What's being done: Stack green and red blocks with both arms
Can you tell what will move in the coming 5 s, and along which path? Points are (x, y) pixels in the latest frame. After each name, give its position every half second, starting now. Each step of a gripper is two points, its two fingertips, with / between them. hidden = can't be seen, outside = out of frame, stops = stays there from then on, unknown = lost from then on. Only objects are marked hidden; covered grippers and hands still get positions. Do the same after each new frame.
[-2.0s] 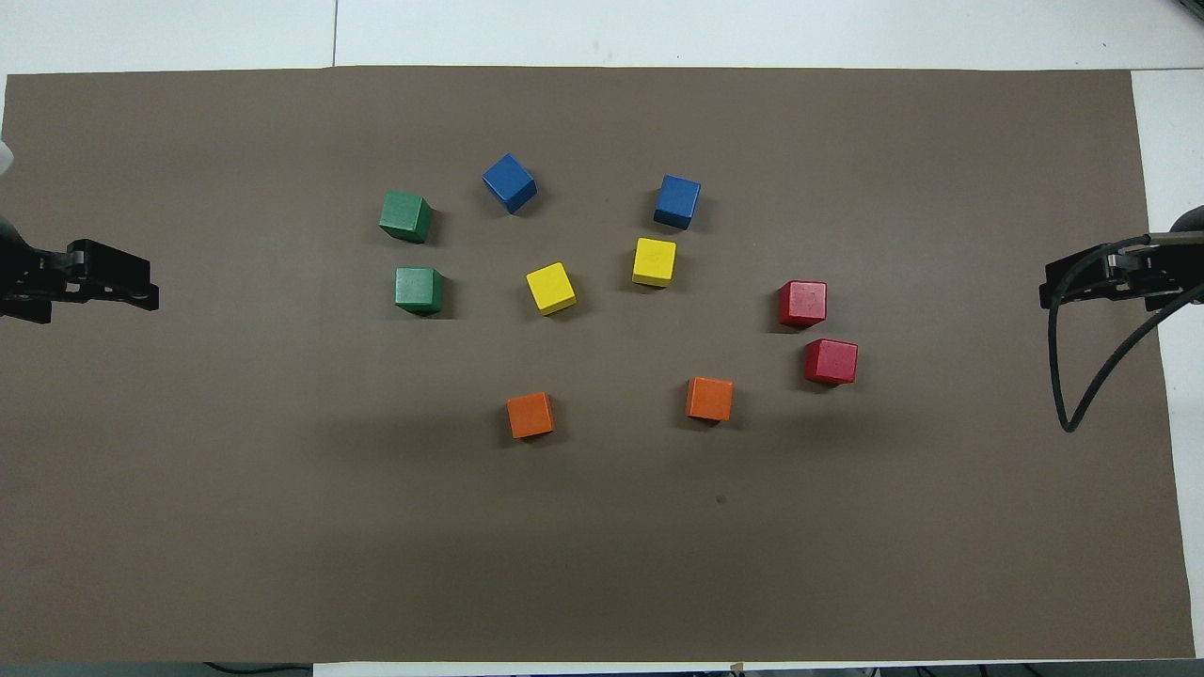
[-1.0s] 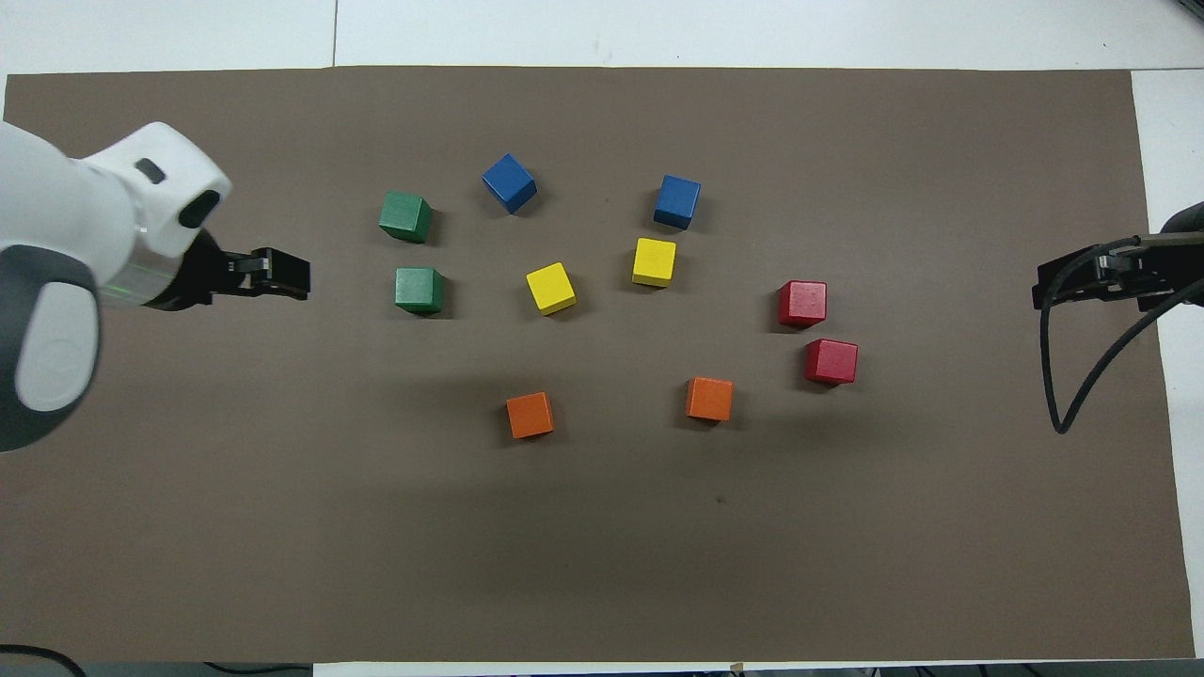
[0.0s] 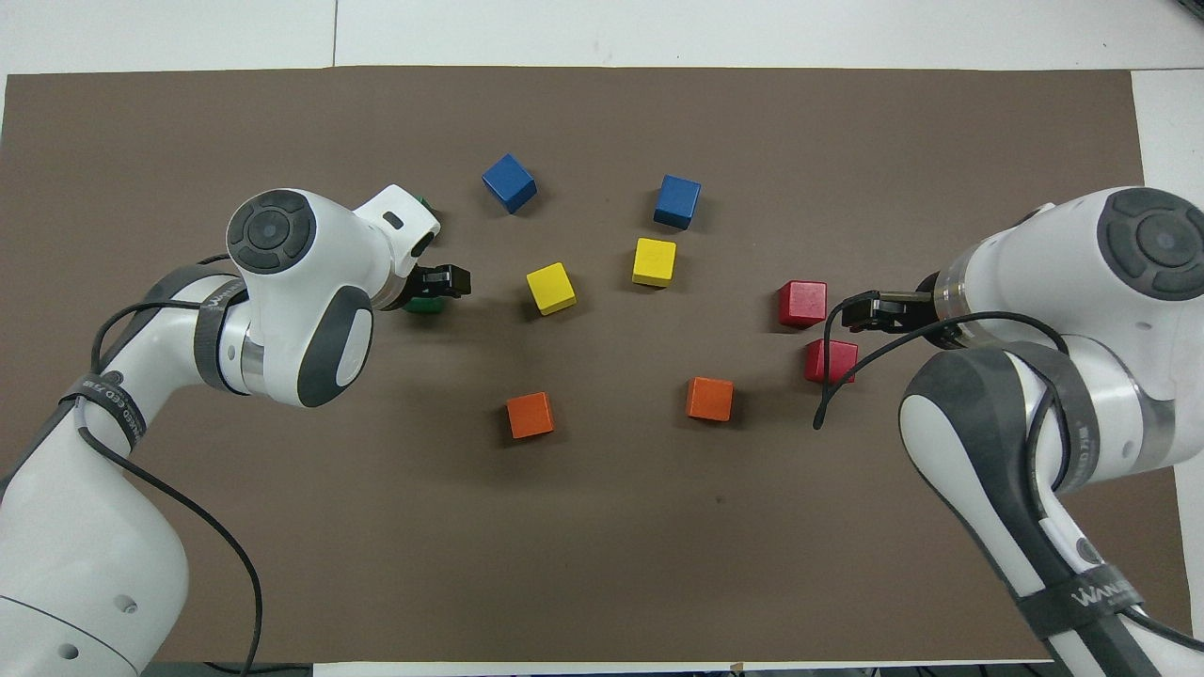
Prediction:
green block: (418, 290) (418, 290) (418, 290) (301, 254) (138, 283) (150, 295) (160, 297) stops
red block: (830, 361) (830, 361) (830, 361) (830, 361) (830, 361) (830, 361) (966, 329) (986, 324) (971, 318) stops
robot's left gripper: (452, 285)/(388, 290) (456, 285)/(398, 291) (443, 285)/(407, 289) (330, 244)/(291, 253) (159, 274)/(118, 283) (169, 292)/(131, 297) (175, 297)/(132, 296) (167, 263)/(99, 262) (350, 210)/(280, 217) (422, 200)/(358, 206) (433, 199)/(370, 200)
robot's right gripper: (935, 331)/(856, 322) (898, 356)/(826, 340) (885, 365)/(817, 348) (878, 363)/(812, 347) (864, 360)/(799, 345) (847, 359)/(810, 350) (983, 325)/(944, 322) (995, 316)/(957, 315) (986, 310)/(949, 311) (986, 309)/(949, 311) (1001, 306)/(937, 310)

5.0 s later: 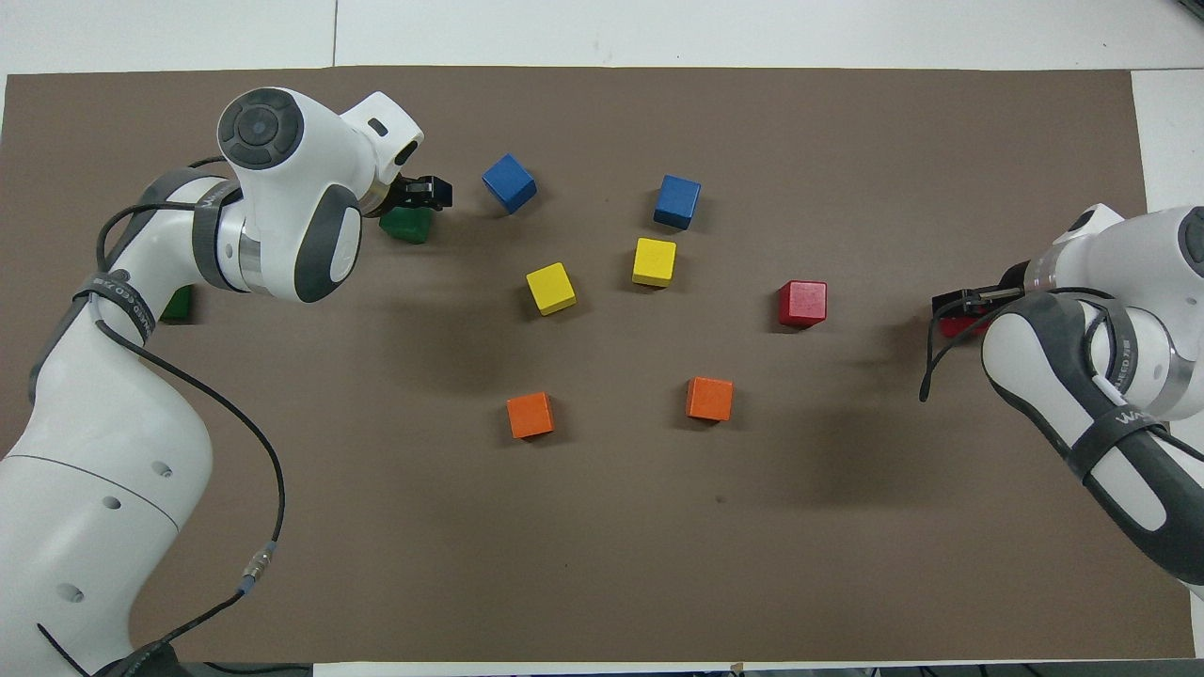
green block: (404, 216) (404, 216) (383, 218) (219, 212) (111, 259) (100, 263) (115, 277) (121, 282) stops
red block: (803, 303) (803, 303) (803, 303) (803, 303) (803, 303) (803, 303) (804, 303) (821, 303) (956, 276) (997, 271) (992, 280)
robot's left gripper: (433, 199)/(370, 200) (426, 209)/(382, 209) (407, 207)/(370, 208) (233, 205)/(189, 206) (129, 259)/(88, 252) (137, 263)/(99, 253) (151, 274)/(112, 266) (154, 280)/(115, 273) (164, 283)/(99, 271) (138, 256)/(67, 244) (70, 235)/outside
robot's right gripper: (1001, 306)/(937, 311) (979, 295)/(908, 294) (888, 302)/(818, 291) (859, 299)/(793, 284) (846, 297)/(781, 282) (837, 301)/(779, 287) (825, 315)/(774, 304) (833, 313)/(797, 307) (967, 285)/(925, 287) (1018, 281)/(977, 285) (1007, 291)/(966, 295)

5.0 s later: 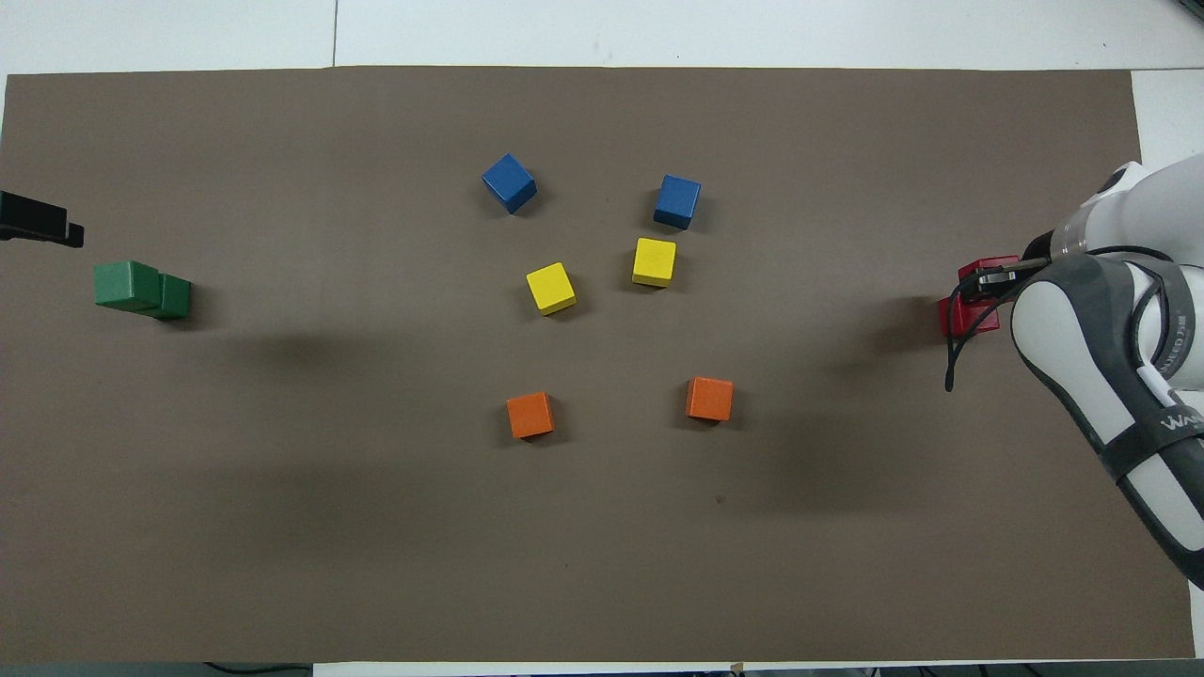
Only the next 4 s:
red block: (991, 280) (988, 295) (988, 304) stops
robot's left gripper: (70, 235)/outside (77, 264)/outside (109, 273)/(12, 292) (112, 281)/(13, 300) (111, 298)/(10, 313) (113, 302)/(12, 316) (116, 303)/(15, 316) stops
robot's right gripper: (1007, 291)/(966, 295) (1001, 307)/(962, 310) (1003, 315)/(964, 317) (1004, 318)/(965, 321) (1007, 321)/(968, 323) (1007, 320)/(968, 322) (1013, 317)/(964, 320) (1030, 311)/(961, 315) (1086, 288)/(1006, 293)

